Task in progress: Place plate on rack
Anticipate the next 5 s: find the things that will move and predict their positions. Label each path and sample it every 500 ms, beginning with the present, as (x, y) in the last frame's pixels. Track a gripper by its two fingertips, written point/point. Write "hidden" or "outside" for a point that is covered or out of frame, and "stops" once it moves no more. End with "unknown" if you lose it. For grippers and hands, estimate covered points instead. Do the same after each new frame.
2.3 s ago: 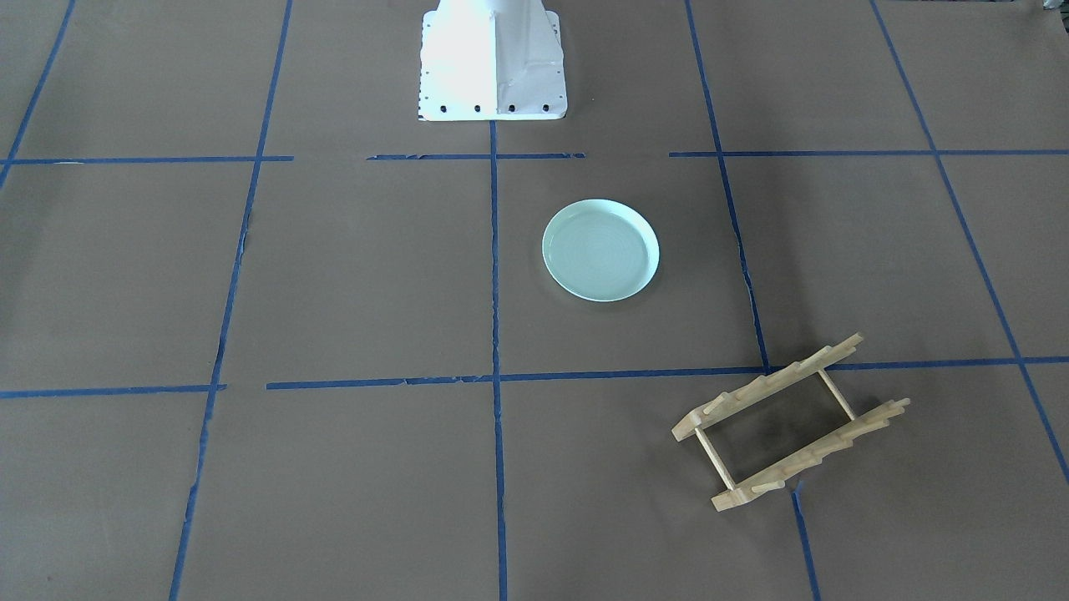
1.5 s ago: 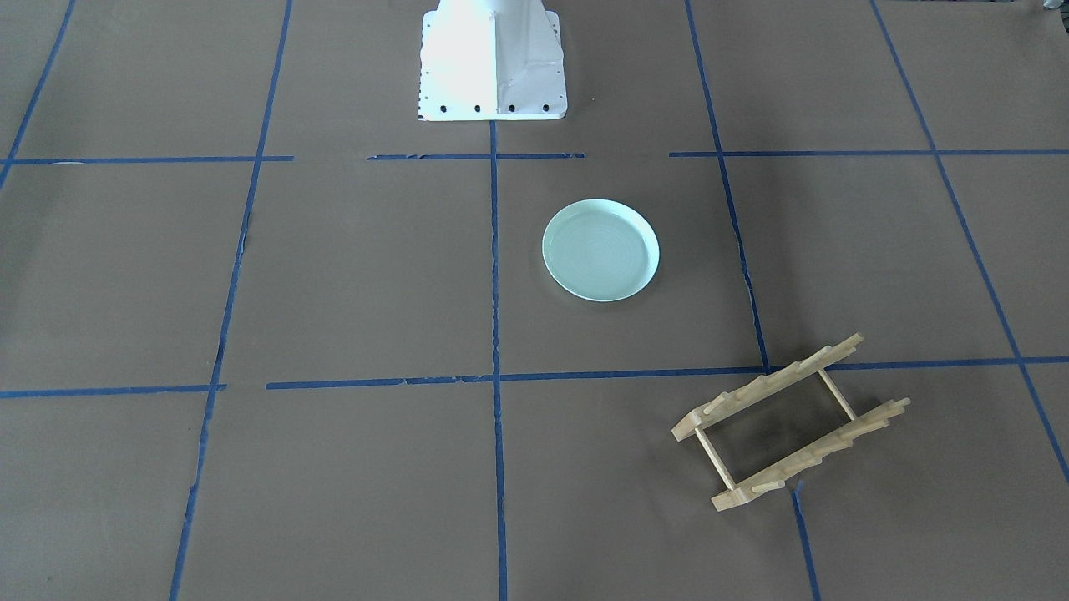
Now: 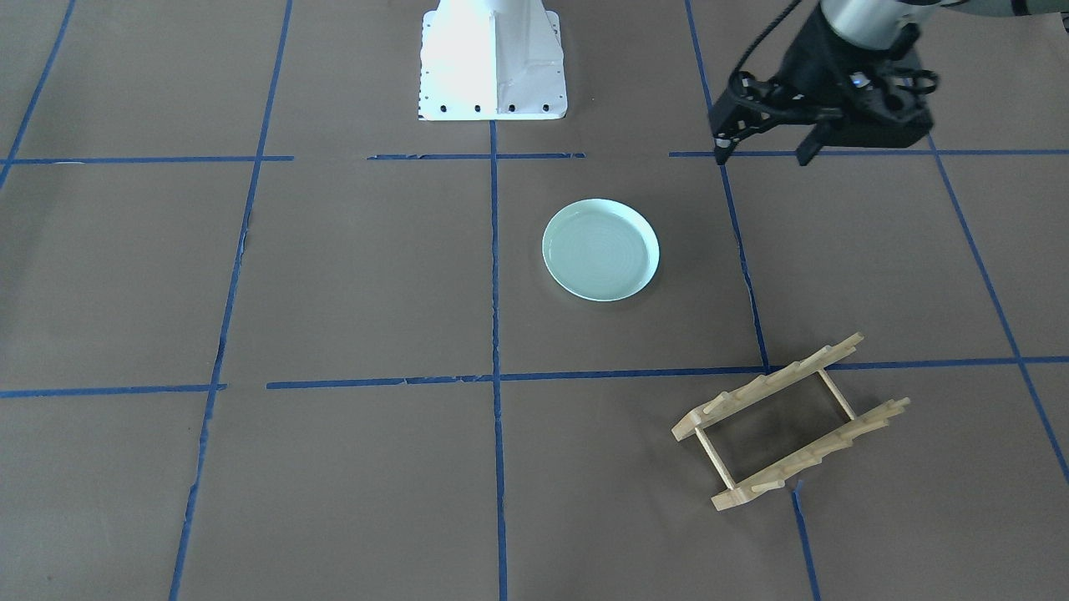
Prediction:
pale green plate: (601, 250) (601, 250) (601, 250) (601, 250) (601, 250) (601, 250) (601, 250) (601, 250) (602, 250) (603, 249) (639, 239)
robot's left gripper: (800, 162)/(724, 160) (647, 163)/(581, 169) (609, 220)/(547, 231) (593, 252)/(537, 260) (584, 260)/(534, 266) (577, 255)/(530, 259) (570, 253)/(531, 256) (564, 254)/(535, 256) (560, 255)/(540, 256) (550, 254)/(548, 254) (560, 225)/(558, 225)

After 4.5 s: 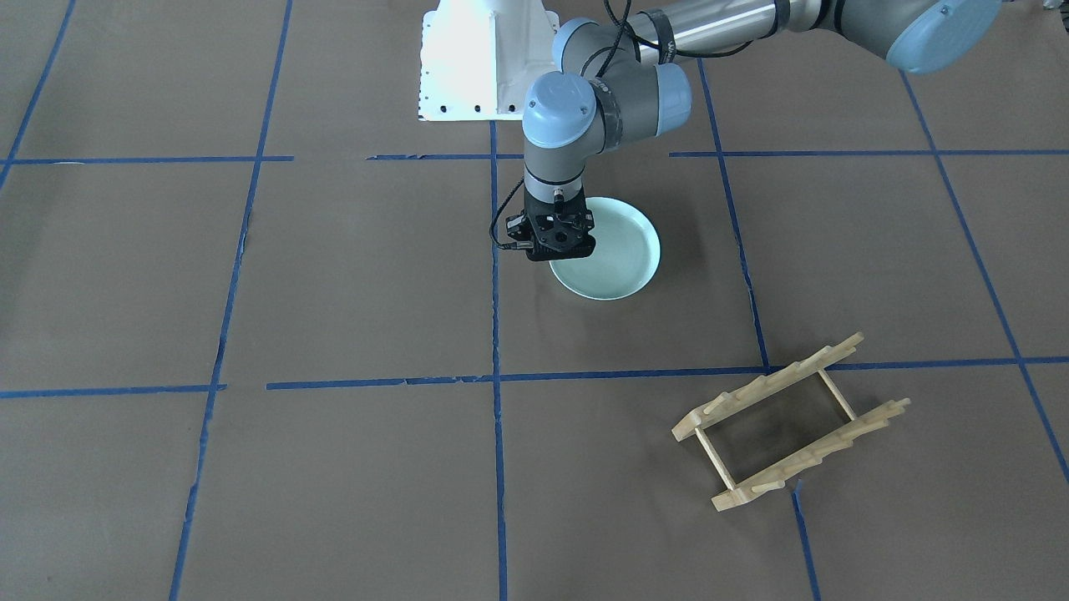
pale green plate: (603, 249) (641, 239) (679, 228) (747, 222) (840, 220) (904, 223) (910, 237) (902, 268) (889, 300) (863, 332) (838, 365)
robot's left gripper: (550, 254)/(548, 254) (561, 224)/(559, 224) (614, 217)/(612, 217) (748, 190)/(745, 190) (843, 169)/(841, 168) (871, 166)/(870, 165) (906, 187)/(906, 185) (924, 212)/(924, 210) (890, 239)/(890, 237) (833, 282)/(833, 280) (829, 318)/(829, 317)

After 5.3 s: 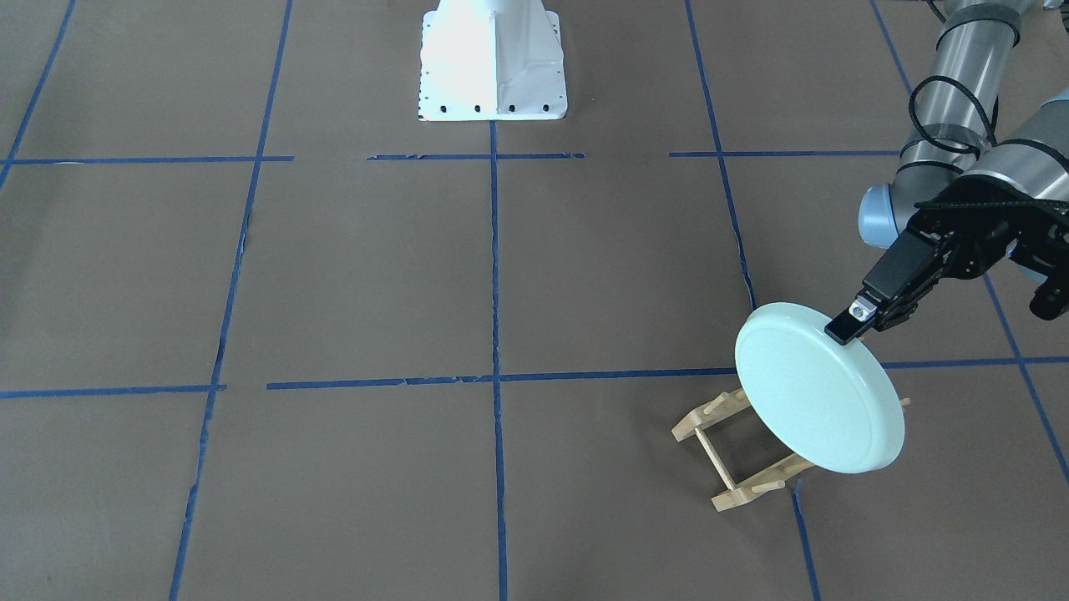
pale green plate: (820, 387) (811, 399) (803, 411) (795, 410) (786, 409) (778, 417) (769, 429) stops
robot's left gripper: (828, 341)/(828, 340) (827, 362)/(827, 361) (805, 370)/(805, 369) (794, 379)/(794, 378) (798, 386)/(798, 384) (823, 396)/(820, 368) (859, 404)/(849, 373) (969, 398)/(926, 367) outside/(1038, 363) outside outside

